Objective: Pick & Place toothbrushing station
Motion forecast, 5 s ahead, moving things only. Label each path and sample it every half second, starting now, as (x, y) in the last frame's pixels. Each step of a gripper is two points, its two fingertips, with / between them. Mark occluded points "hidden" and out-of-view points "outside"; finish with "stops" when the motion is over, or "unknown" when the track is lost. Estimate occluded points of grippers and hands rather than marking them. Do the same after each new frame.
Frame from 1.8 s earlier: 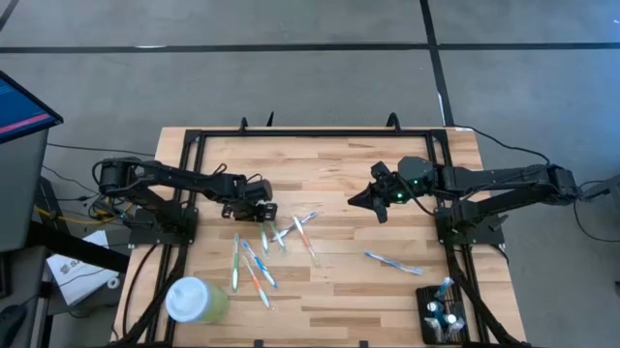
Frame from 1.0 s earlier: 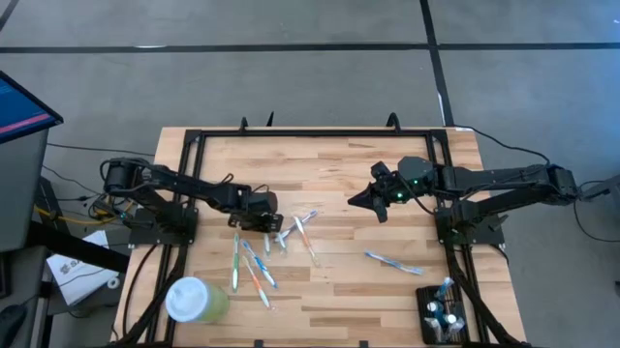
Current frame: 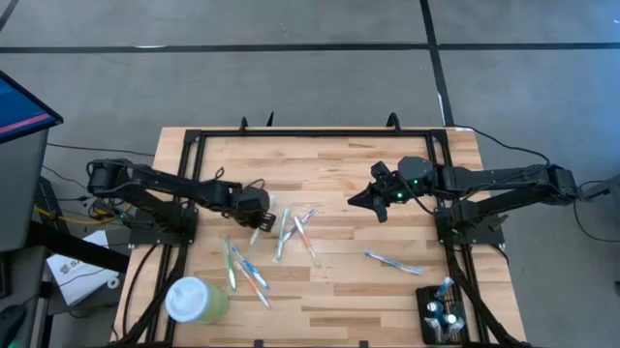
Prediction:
green wrapped toothbrush: (263, 221) (274, 208) (291, 192) (299, 189) (313, 195) (327, 201) (335, 204) (339, 209) (356, 219) (372, 230) (375, 229)
robot's left gripper: (260, 224)/(260, 224) (268, 212)/(268, 212) (291, 197)/(291, 197) (300, 194)/(300, 194) (305, 198)/(305, 198) (331, 210)/(331, 210) (338, 207)/(338, 207) (338, 216)/(338, 216) (335, 220)/(335, 221) (373, 240)/(373, 241) (377, 230)/(377, 230)
robot's right gripper: (348, 201)/(348, 201) (345, 199)/(345, 199) (344, 195)/(344, 195) (350, 197)/(350, 197) (356, 201)/(356, 201) (382, 216)/(382, 216) (417, 263)/(417, 263) (400, 266)/(400, 266) (405, 259)/(405, 259) (395, 239)/(395, 239) (399, 204)/(398, 203)

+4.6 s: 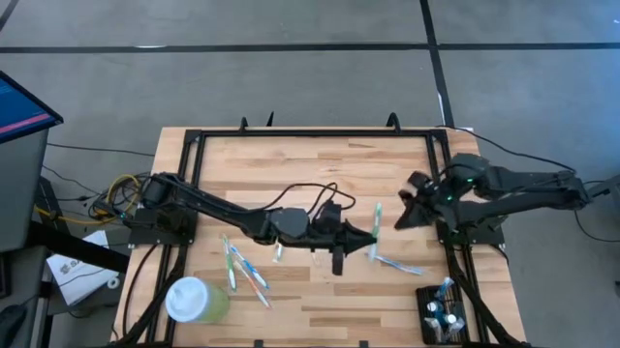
green wrapped toothbrush: (375, 232) (375, 228) (376, 224) (376, 219) (376, 220) (376, 218) (376, 218) (382, 220) (389, 221) (416, 230) (444, 245)
robot's left gripper: (376, 237)/(376, 237) (378, 227)/(378, 227) (377, 225)/(377, 226) (376, 225)/(376, 225) (376, 224)/(376, 224) (376, 220)/(376, 220) (376, 219)/(376, 219) (375, 221)/(376, 224) (370, 216)/(374, 227) (370, 216)/(373, 225) (370, 212)/(373, 220)
robot's right gripper: (394, 228)/(394, 228) (400, 208)/(397, 205) (390, 211)/(380, 201) (379, 213)/(372, 205) (378, 211)/(374, 206) (373, 212)/(370, 208) (372, 207)/(371, 205) (373, 208)/(373, 208) (384, 209)/(384, 209) (415, 220)/(415, 219) (438, 240)/(438, 240)

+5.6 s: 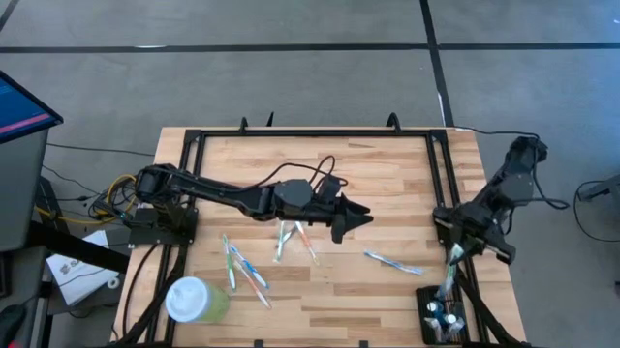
green wrapped toothbrush: (450, 272) (452, 296) (447, 297) (447, 294) (443, 295) (441, 293) (441, 290) (445, 290) (438, 294) (438, 292) (427, 283)
robot's right gripper: (448, 266)/(447, 265) (453, 295)/(452, 294) (443, 299)/(442, 299) (444, 308)/(444, 307) (448, 308)/(447, 308) (443, 295)/(442, 295) (446, 289)/(445, 289) (450, 290)/(449, 290) (438, 294)/(437, 294) (439, 292)/(438, 292) (427, 282)/(427, 282)

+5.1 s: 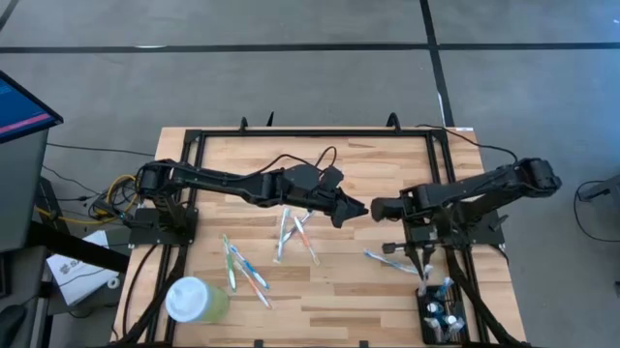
green wrapped toothbrush: (424, 281) (432, 281) (439, 280) (441, 281) (439, 283) (442, 284) (444, 287) (442, 288) (440, 288) (438, 290) (433, 292)
robot's right gripper: (425, 280)/(425, 280) (443, 278)/(442, 278) (446, 279)/(446, 279) (444, 280)/(443, 280) (443, 280)/(442, 280) (450, 283)/(447, 284) (454, 287)/(451, 287) (450, 288)/(447, 288) (451, 288)/(446, 289) (449, 290)/(440, 292) (445, 290)/(435, 292)

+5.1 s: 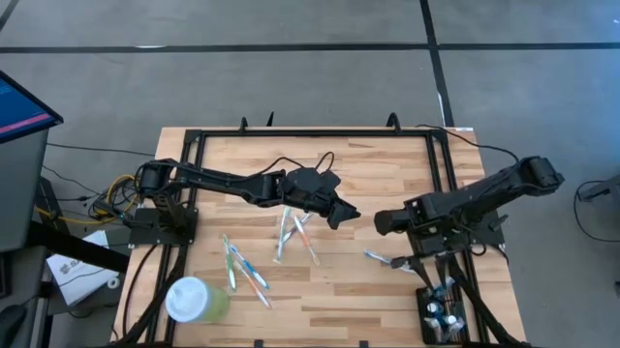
robot's left gripper: (356, 209)/(360, 214) (356, 208)/(359, 214) (351, 208)/(353, 213) (347, 205)/(348, 210) (345, 208)/(345, 212) (345, 210)/(345, 211) (344, 213)/(344, 213) (335, 207)/(335, 207) (307, 203)/(307, 203) (300, 218)/(300, 218) (303, 231)/(303, 231)
robot's right gripper: (443, 289)/(433, 292) (425, 275)/(415, 276) (391, 257)/(387, 257) (369, 230)/(368, 229) (366, 220)/(366, 220) (369, 226)/(369, 226) (373, 214)/(373, 214) (377, 203)/(377, 203) (378, 209)/(378, 209) (380, 220)/(380, 220) (387, 232)/(387, 232)

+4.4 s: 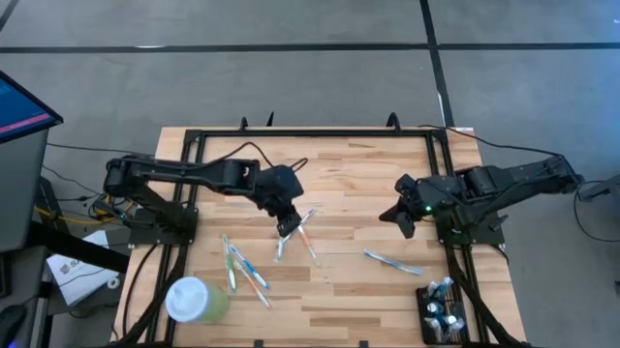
robot's left gripper: (301, 218)/(301, 218) (304, 228)/(304, 228) (304, 232)/(304, 232) (306, 227)/(302, 238) (305, 223)/(300, 235) (302, 219)/(298, 231) (294, 225)/(290, 236) (300, 232)/(296, 244) (305, 235)/(301, 248) stops
robot's right gripper: (379, 217)/(379, 217) (385, 230)/(385, 230) stops

